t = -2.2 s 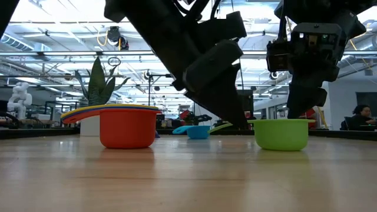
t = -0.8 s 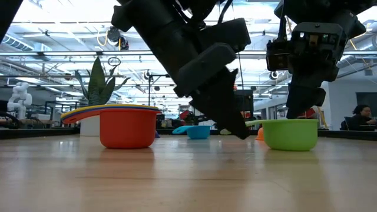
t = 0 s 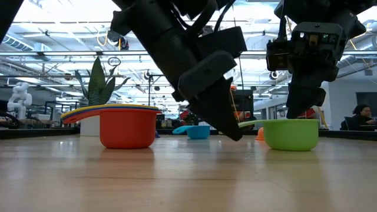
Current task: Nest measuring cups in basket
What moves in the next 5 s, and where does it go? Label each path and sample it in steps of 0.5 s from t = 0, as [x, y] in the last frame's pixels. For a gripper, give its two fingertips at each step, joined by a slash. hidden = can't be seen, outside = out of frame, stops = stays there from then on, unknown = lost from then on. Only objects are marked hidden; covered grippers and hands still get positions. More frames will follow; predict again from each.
green measuring cup: [285, 134] [285, 134] [281, 133] [277, 133] [264, 120] [235, 87] [202, 59] [160, 59] [145, 71] [131, 83] [125, 94]
robot's left gripper: [230, 133]/[238, 138] [232, 136]/[241, 142] [235, 145]/[242, 150] [231, 143]/[236, 148] [221, 127]/[223, 130] [197, 89]/[196, 88] [151, 69]/[147, 68] [108, 59]/[103, 59] [94, 80]/[87, 83] [86, 82]/[82, 83] [88, 81]/[83, 83]

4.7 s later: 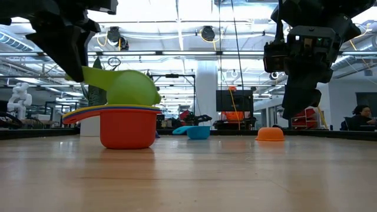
green measuring cup: [125, 88] [124, 97] [122, 107] [122, 112] [121, 117] stops
robot's left gripper: [88, 81]/[83, 83] [88, 81]/[83, 83] [89, 81]/[83, 83] [88, 81]/[79, 85] [94, 67]/[86, 66] [97, 67]/[89, 68] [115, 64]/[111, 68] [169, 53]/[180, 54] [179, 75]/[190, 75] [182, 84]/[194, 84] [185, 103]/[197, 108]
robot's right gripper: [285, 114]/[286, 122] [285, 114]/[286, 122] [285, 114]/[287, 122] [285, 114]/[287, 122] [285, 114]/[287, 122] [285, 114]/[287, 122] [283, 112]/[284, 120] [270, 100]/[271, 109] [261, 85]/[262, 93] [266, 92]/[268, 98] [267, 92]/[268, 99]

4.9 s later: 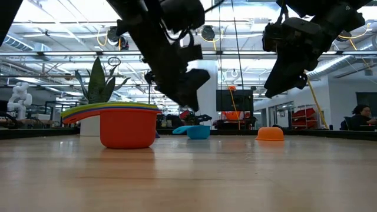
teal measuring cup: [195, 132] [195, 132] [195, 132] [196, 132] [196, 132] [206, 131] [217, 129] [215, 129] [216, 126] [217, 124] [220, 108]
robot's left gripper: [185, 104]/[197, 109] [178, 113]/[194, 120] [175, 119]/[195, 128] [175, 130]/[196, 136] [185, 139]/[205, 144] [192, 140]/[200, 144] [193, 140]/[200, 143] [191, 133]/[196, 136] [193, 131]/[198, 133] [198, 132]/[199, 133] [199, 121]/[199, 121]
robot's right gripper: [267, 92]/[268, 99] [267, 92]/[268, 99] [267, 92]/[268, 99] [267, 92]/[268, 99] [267, 93]/[269, 99] [267, 93]/[268, 99] [267, 93]/[269, 99] [267, 93]/[269, 99] [265, 92]/[266, 98] [248, 87]/[252, 90] [241, 95]/[244, 96]

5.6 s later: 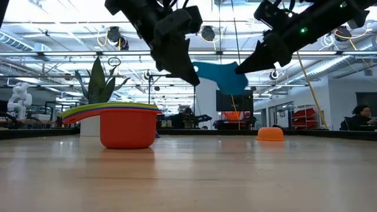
teal measuring cup: [225, 77] [227, 69] [236, 67] [246, 65] [255, 64] [258, 66] [262, 68] [262, 68] [256, 72] [239, 54] [205, 24]
robot's left gripper: [198, 85]/[198, 85] [202, 74]/[202, 73] [179, 56]/[180, 52] outside outside/[194, 14] [229, 5]/[220, 31] [227, 20]/[221, 33] [228, 26]/[224, 34] [227, 28]/[227, 29] [226, 26]/[226, 26] outside
robot's right gripper: [236, 75]/[239, 72] [238, 73]/[238, 73] [241, 62]/[241, 63] [250, 71]/[250, 72] [257, 94]/[257, 94] [262, 97]/[262, 97] [263, 98]/[263, 98] [263, 98]/[263, 98] [261, 97]/[261, 98] [259, 86]/[258, 97] [255, 33]/[252, 47]

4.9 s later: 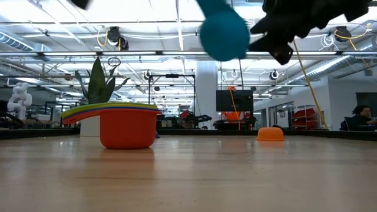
teal measuring cup: [220, 26] [144, 14] [139, 19] [147, 1] hidden [127, 8] [126, 40] [130, 78] [133, 88] [130, 89] [127, 94]
robot's left gripper: outside outside outside outside outside outside [84, 15]/[83, 16] [96, 49]/[95, 50] [102, 46]/[97, 59] [98, 52]/[90, 63] [88, 44]/[77, 44]
robot's right gripper: [252, 37]/[250, 51] [260, 30]/[255, 45] [260, 30]/[255, 44] [260, 31]/[254, 44] [260, 30]/[254, 43] [260, 30]/[255, 43] [260, 30]/[255, 43] [260, 30]/[255, 43] [260, 30]/[255, 43] [263, 35]/[257, 48] [262, 35]/[257, 48]

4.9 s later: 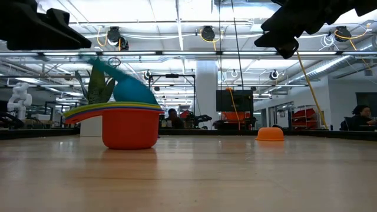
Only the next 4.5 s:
teal measuring cup: [128, 90] [123, 112] stops
robot's left gripper: [90, 44]/[80, 46] [88, 47]/[78, 43] [94, 63]/[76, 57] [99, 93]/[85, 99] [100, 114]/[85, 124] [100, 124]/[84, 131] [96, 126]/[85, 131] [95, 127]/[87, 130] [96, 126]/[88, 130] [102, 102]/[90, 103]

